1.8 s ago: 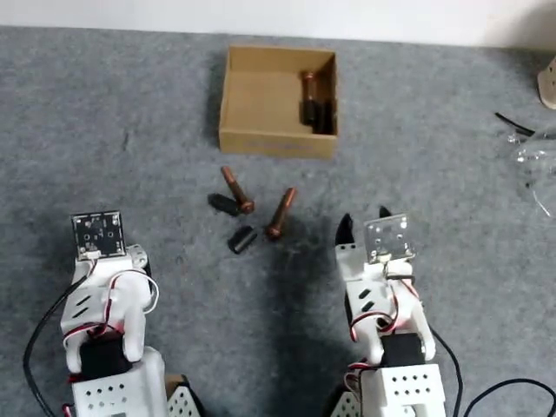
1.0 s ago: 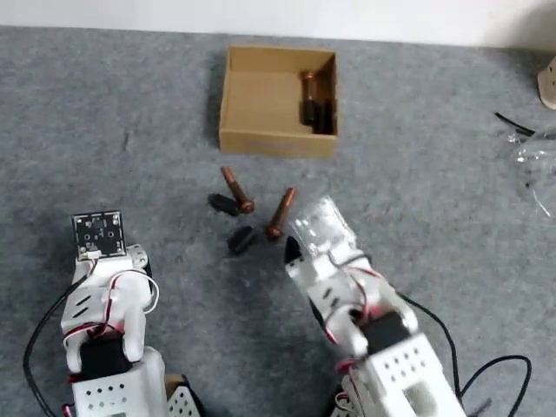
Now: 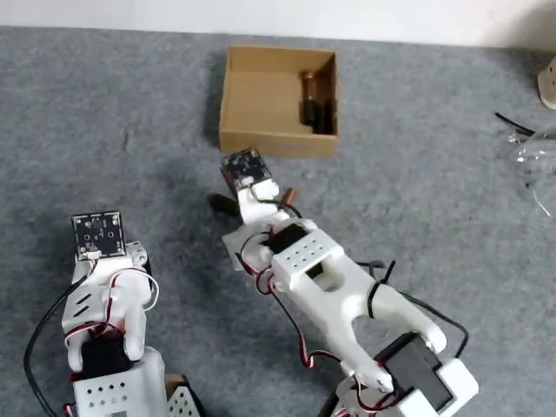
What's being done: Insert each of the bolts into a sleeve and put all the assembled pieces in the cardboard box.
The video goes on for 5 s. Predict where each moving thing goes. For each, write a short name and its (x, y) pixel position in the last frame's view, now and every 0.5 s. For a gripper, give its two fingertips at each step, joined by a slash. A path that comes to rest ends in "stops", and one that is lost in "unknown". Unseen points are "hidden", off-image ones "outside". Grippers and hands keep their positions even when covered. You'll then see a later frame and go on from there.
black sleeve: hidden hidden hidden hidden hidden hidden (275, 216) (346, 223) hidden hidden hidden
right gripper: (238, 250)/(268, 235) (234, 244)/(266, 238) (234, 242)/(262, 239) (235, 240)/(257, 240) (235, 238)/(253, 241) (241, 231)/(257, 233) (260, 219)/(279, 217) (336, 220)/(356, 225) (356, 232)/(375, 239) (331, 226)/(353, 232) (299, 215)/(326, 219)

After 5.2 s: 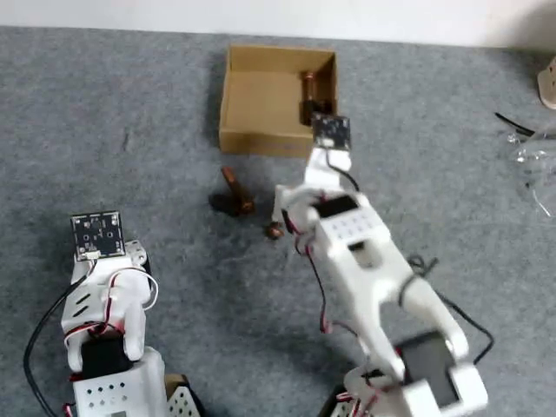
copper bolt: (281, 214) (281, 214) (280, 215) hidden (242, 268) hidden (247, 260) stops
right gripper: (286, 211)/(314, 214) (274, 212)/(302, 214) (271, 214)/(290, 217) (275, 219)/(288, 222) (254, 253)/(266, 249) (238, 271)/(253, 260) (270, 235)/(294, 223) (334, 232)/(366, 231) (347, 251)/(384, 255) (352, 244)/(376, 250) (367, 246)/(388, 252)

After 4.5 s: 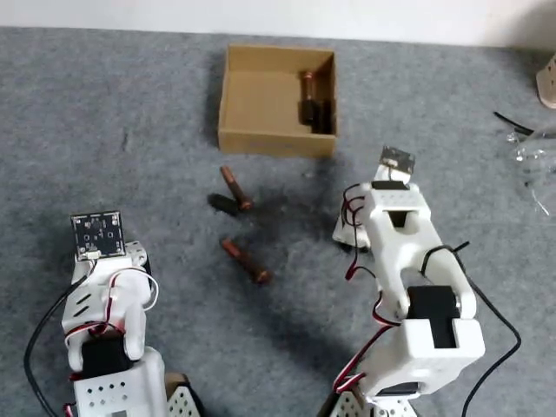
left gripper: (119, 236)/(124, 236) (119, 236)/(124, 236) (119, 236)/(124, 236) (119, 236)/(124, 236) (136, 233)/(142, 234) (194, 217)/(197, 222) (221, 242)/(221, 250) (232, 242)/(215, 279) (242, 242)/(213, 300) (249, 244)/(220, 292) (249, 246)/(226, 284)
right gripper: (352, 244)/(376, 250) (367, 246)/(388, 252) (383, 248)/(400, 255) (375, 242)/(394, 249) (364, 246)/(382, 252) (364, 245)/(382, 251) (364, 245)/(382, 251) (375, 243)/(392, 250) (383, 241)/(400, 249) stops

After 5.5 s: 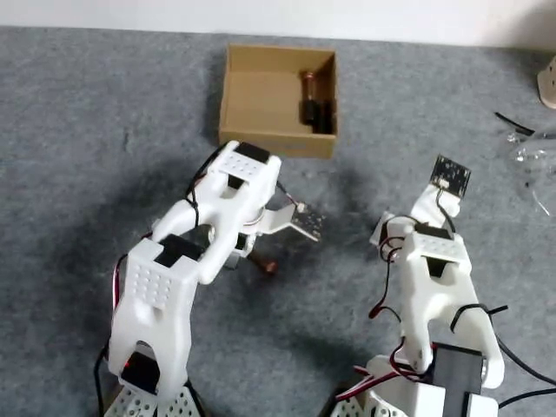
copper bolt: (253, 255) (252, 256) (252, 256) (252, 256) (252, 258) (248, 262) (247, 259) (257, 209) hidden hidden hidden
left gripper: (248, 246)/(241, 257) (243, 233)/(239, 242) (249, 239)/(222, 294) (257, 247)/(233, 292) (264, 255)/(244, 293) (261, 260)/(249, 283) (261, 258)/(253, 274) (270, 207)/(265, 221) (255, 172)/(261, 183) (239, 175)/(247, 184) (222, 179)/(233, 185)
right gripper: (383, 241)/(400, 249) (389, 242)/(407, 250) (387, 242)/(405, 250) (387, 242)/(405, 250) (389, 242)/(406, 250) (391, 237)/(408, 246) (391, 237)/(408, 246) (391, 237)/(408, 246) (391, 237)/(408, 246) (363, 233)/(382, 237) (335, 229)/(356, 228)

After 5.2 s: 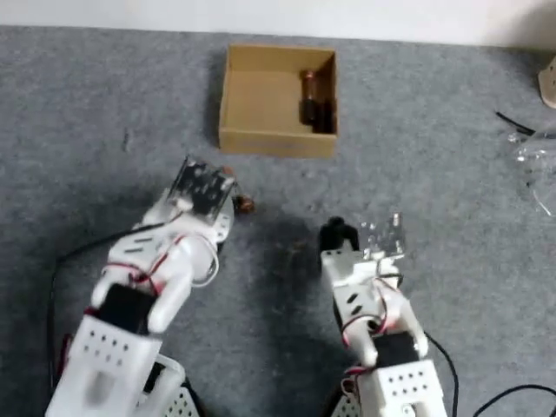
black sleeve: (335, 230) (318, 233) (300, 236) (290, 238) stops
copper bolt: hidden hidden hidden (285, 225) (288, 227) (287, 226) (274, 212) (266, 202) (279, 209) (283, 216) (286, 225)
left gripper: (215, 180)/(228, 185) (236, 187)/(251, 193) (256, 195)/(274, 202) (278, 203)/(297, 211) (280, 204)/(299, 212) (278, 205)/(298, 213) (260, 196)/(280, 201) (249, 187)/(271, 189) (265, 193)/(287, 195) (270, 198)/(292, 202) (275, 208)/(295, 213)
right gripper: (324, 228)/(346, 225) (306, 231)/(326, 225) (289, 234)/(307, 225) (278, 235)/(296, 225) stops

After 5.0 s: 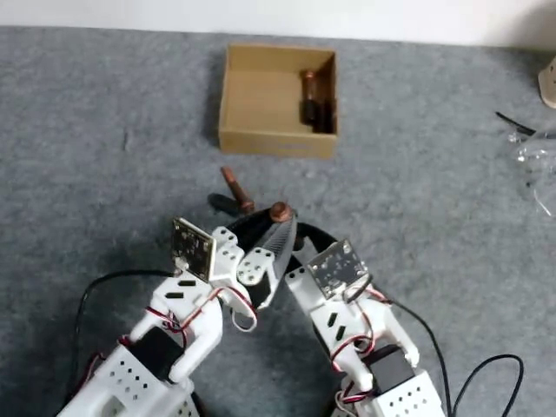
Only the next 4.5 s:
black sleeve: (294, 235) (294, 235) (297, 237) (298, 236) (310, 232) (325, 227) (328, 226) (329, 222) (326, 208) (313, 167)
copper bolt: (286, 225) (288, 228) (297, 236) (298, 235) (310, 230) (326, 226) (329, 225) (329, 220) (326, 206) (314, 162)
left gripper: (275, 208)/(295, 213) (277, 215)/(331, 242) (281, 214)/(328, 239) (228, 180)/(281, 193) (219, 180)/(224, 182) (191, 197)/(195, 199) (182, 187)/(186, 188) (176, 183)/(180, 184) (171, 180)/(175, 182) (171, 180)/(175, 182)
right gripper: (280, 232)/(299, 223) (280, 231)/(300, 222) (281, 231)/(303, 222) (283, 231)/(305, 221) (295, 227)/(318, 216) (310, 221)/(333, 212) (314, 220)/(336, 211) (314, 215)/(336, 206) (312, 202)/(333, 194) (303, 167)/(323, 158)

